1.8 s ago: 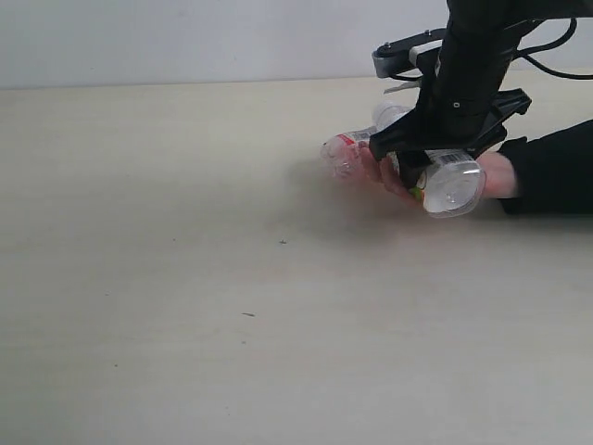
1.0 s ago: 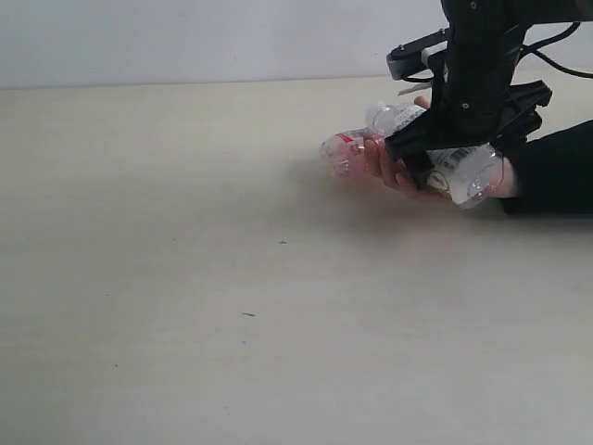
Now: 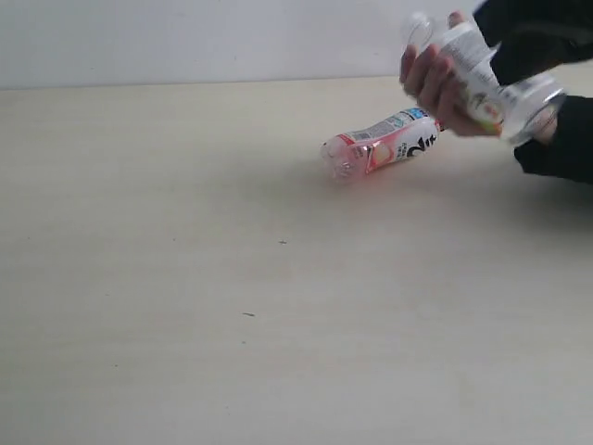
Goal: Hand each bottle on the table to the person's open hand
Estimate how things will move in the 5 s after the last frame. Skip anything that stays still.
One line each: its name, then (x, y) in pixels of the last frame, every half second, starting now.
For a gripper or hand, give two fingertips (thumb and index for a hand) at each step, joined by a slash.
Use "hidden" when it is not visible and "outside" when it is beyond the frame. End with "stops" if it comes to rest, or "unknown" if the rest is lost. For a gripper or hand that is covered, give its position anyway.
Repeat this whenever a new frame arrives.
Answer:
person's hand: (455, 14)/(410, 48) outside outside outside outside outside outside (437, 84)/(374, 132) (425, 90)/(353, 144) (421, 91)/(349, 147) (421, 92)/(347, 147)
robot's right gripper: (508, 74)/(510, 73) outside outside outside outside outside outside outside outside outside (457, 43)/(465, 39)

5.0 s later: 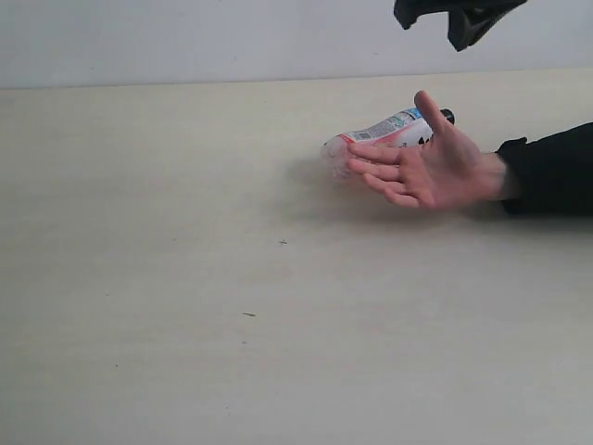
pink bottle with black cap: (385, 144) (385, 144) (385, 144) (385, 144) (385, 144) (385, 141) (383, 108) (388, 82) (399, 74) (414, 104) (433, 159)
person's hand: (421, 92)/(347, 147) (420, 94)/(348, 146) (422, 93)/(349, 146) (429, 93)/(349, 146) (432, 90)/(351, 148) (430, 89)/(353, 151) (431, 88)/(351, 151) (427, 95)/(350, 149) (419, 109)/(350, 146) (423, 118)/(351, 144) (433, 124)/(354, 144)
robot's right gripper: (457, 43)/(465, 39) (413, 80)/(436, 67) (418, 66)/(424, 21) (415, 109)/(405, 63) (397, 150)/(386, 108) (386, 156)/(379, 125) (380, 130)/(375, 98) (380, 69)/(376, 31) (370, 31)/outside (405, 126)/(446, 109) (410, 151)/(449, 134)

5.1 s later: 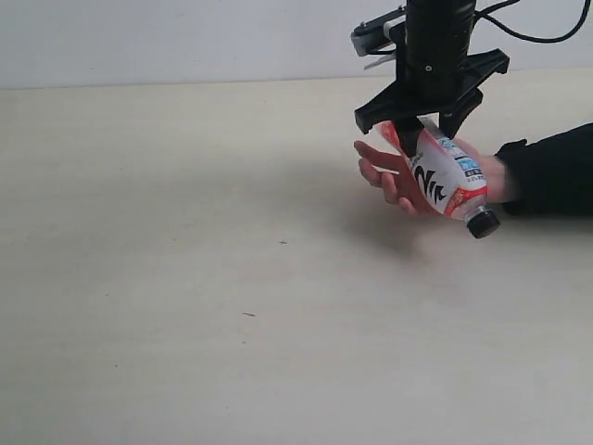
pink bottle with black cap: (436, 171) (434, 167) (417, 161) (416, 162) (419, 164) hidden hidden hidden hidden hidden hidden
person's hand: (435, 125)/(355, 144) (432, 123)/(359, 134) (415, 110)/(349, 146) (408, 118)/(368, 139) (405, 125)/(383, 132) outside outside outside outside outside outside
robot's right gripper: (409, 153)/(448, 136) (401, 157)/(461, 130) (416, 84)/(490, 53) outside outside outside outside outside outside outside outside

